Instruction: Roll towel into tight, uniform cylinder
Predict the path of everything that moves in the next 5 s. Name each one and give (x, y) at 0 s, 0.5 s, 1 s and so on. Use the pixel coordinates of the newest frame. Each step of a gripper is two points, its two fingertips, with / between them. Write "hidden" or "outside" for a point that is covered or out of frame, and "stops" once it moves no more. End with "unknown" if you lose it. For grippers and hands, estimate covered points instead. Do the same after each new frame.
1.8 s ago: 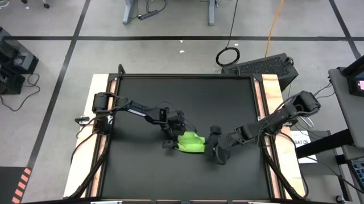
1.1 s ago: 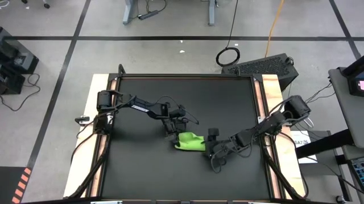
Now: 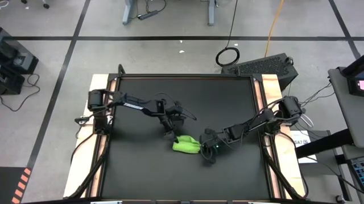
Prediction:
left gripper: (176, 143)/(179, 142) (174, 149)/(180, 143) (176, 149)/(178, 144) (176, 148)/(178, 144) (177, 145)/(179, 143) (178, 143)/(180, 141) (177, 143)/(179, 141) (171, 140)/(175, 137) (171, 141)/(174, 138) (172, 140)/(175, 138) (167, 134)/(171, 130)
right gripper: (198, 148)/(198, 146) (200, 149)/(199, 146) (200, 149)/(200, 146) (201, 149)/(201, 146) (202, 147)/(202, 144) (204, 144)/(201, 138) (199, 142)/(198, 137) (196, 143)/(197, 140) (197, 143)/(197, 140) (199, 142)/(200, 138) (204, 137)/(204, 129)

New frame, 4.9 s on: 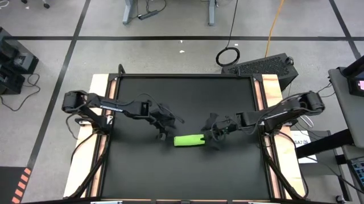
left gripper: (169, 137)/(173, 134) (158, 122)/(159, 116) (150, 113)/(148, 108) (147, 114)/(146, 109) stops
right gripper: (201, 139)/(201, 131) (215, 126)/(216, 120) (225, 118)/(226, 113) stops

